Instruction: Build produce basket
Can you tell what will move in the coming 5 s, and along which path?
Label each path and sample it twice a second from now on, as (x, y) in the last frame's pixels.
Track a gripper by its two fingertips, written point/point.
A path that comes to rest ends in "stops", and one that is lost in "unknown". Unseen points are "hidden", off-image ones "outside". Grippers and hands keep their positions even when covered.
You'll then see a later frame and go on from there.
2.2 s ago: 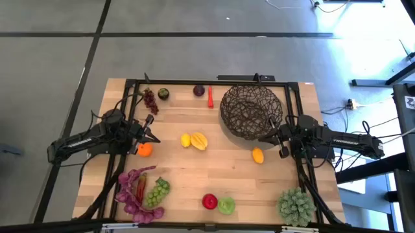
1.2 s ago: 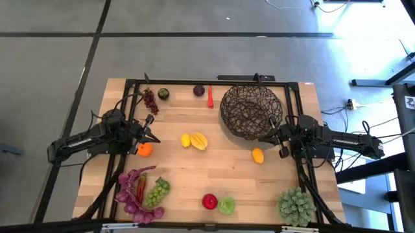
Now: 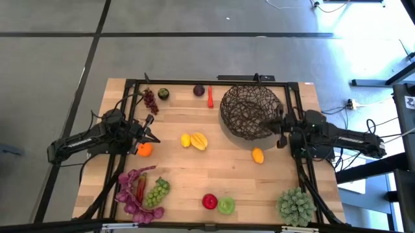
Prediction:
robot's left gripper: (160, 142)/(160, 142) (160, 142)/(160, 142) (161, 141)/(161, 141) (159, 128)/(159, 128) (161, 124)/(161, 124) (162, 122)/(162, 122) (162, 125)/(162, 125) (162, 125)/(162, 125) (162, 125)/(162, 125) (162, 121)/(162, 121) (162, 121)/(162, 121)
robot's right gripper: (260, 122)/(260, 122) (255, 108)/(255, 108) (250, 105)/(250, 105) (248, 116)/(248, 115) (247, 125)/(247, 125) (246, 130)/(247, 127) (254, 140)/(261, 137) (254, 156)/(262, 154) stops

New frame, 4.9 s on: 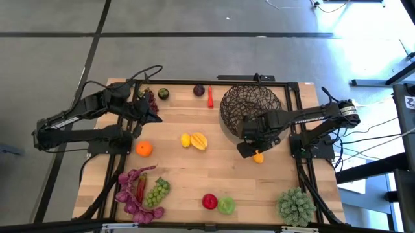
orange-yellow mango: (257, 155) (257, 155) (257, 155) (257, 155) (257, 155) (257, 155) (257, 155) hidden hidden hidden (245, 93)
robot's right gripper: (251, 157)/(258, 154) (258, 160)/(266, 157) (257, 162)/(265, 160) (256, 157)/(264, 154) (255, 156)/(263, 154) (255, 158)/(262, 155) (255, 158)/(261, 156) (254, 157)/(259, 155) (251, 157)/(256, 154) (240, 127)/(246, 125) (243, 97)/(250, 97)

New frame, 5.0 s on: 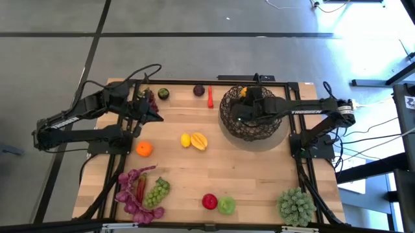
robot's left gripper: (164, 120)/(164, 120) (175, 116)/(175, 116) (180, 110)/(180, 110) (180, 109)/(180, 109) (180, 109)/(180, 109) (180, 109)/(180, 109) (180, 109)/(180, 109) (180, 109)/(180, 109) (177, 116)/(177, 116) (177, 122)/(177, 122) (175, 132)/(175, 132)
robot's right gripper: (243, 97)/(250, 97) (247, 96)/(252, 97) (251, 97)/(256, 97) (248, 100)/(253, 101) (247, 101)/(252, 101) (244, 103)/(252, 103) (245, 98)/(253, 99) (240, 98)/(247, 95) (233, 131)/(236, 121) (230, 173)/(232, 163) (238, 204)/(241, 195)

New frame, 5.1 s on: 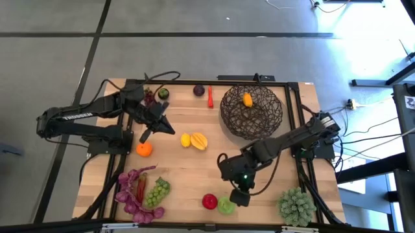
robot's right gripper: (238, 206)/(241, 197) (230, 209)/(232, 200) (225, 204)/(222, 192) (225, 210)/(221, 199) (224, 214)/(219, 203) (222, 214)/(218, 204) (224, 212)/(221, 203) (225, 210)/(222, 203) (225, 210)/(222, 204) (224, 211)/(222, 206) (223, 209)/(223, 208)

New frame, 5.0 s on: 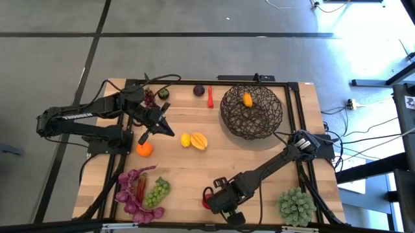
green apple: (226, 206) (226, 208) hidden hidden hidden hidden (237, 99) (244, 104) (244, 108) (242, 109) (240, 108)
robot's left gripper: (174, 135)/(174, 135) (174, 135)/(174, 135) (174, 135)/(174, 135) (175, 133)/(175, 133) (176, 132)/(176, 132) (181, 123)/(181, 123) (186, 119)/(186, 119) (186, 115)/(186, 115) stops
robot's right gripper: (223, 209)/(223, 208) (224, 206)/(224, 206) (224, 197)/(224, 197) (220, 169)/(220, 169) (217, 135)/(217, 135) (224, 99)/(224, 99) (231, 86)/(231, 86) (237, 95)/(237, 95) stops

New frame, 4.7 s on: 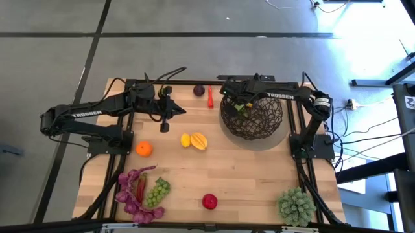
robot's left gripper: (186, 112)/(186, 112) (186, 111)/(186, 111) (186, 111)/(186, 111) (186, 109)/(186, 109) (181, 112)/(181, 112) (180, 121)/(180, 121) (180, 122)/(180, 125) (180, 123)/(180, 127) (191, 133)/(188, 137) (197, 136)/(195, 139) (198, 136)/(195, 140)
robot's right gripper: (237, 98)/(237, 98) (237, 100)/(237, 100) (236, 100)/(239, 98) (235, 91)/(238, 88) (220, 109)/(221, 104) (214, 133)/(215, 129) (213, 142)/(214, 137) stops

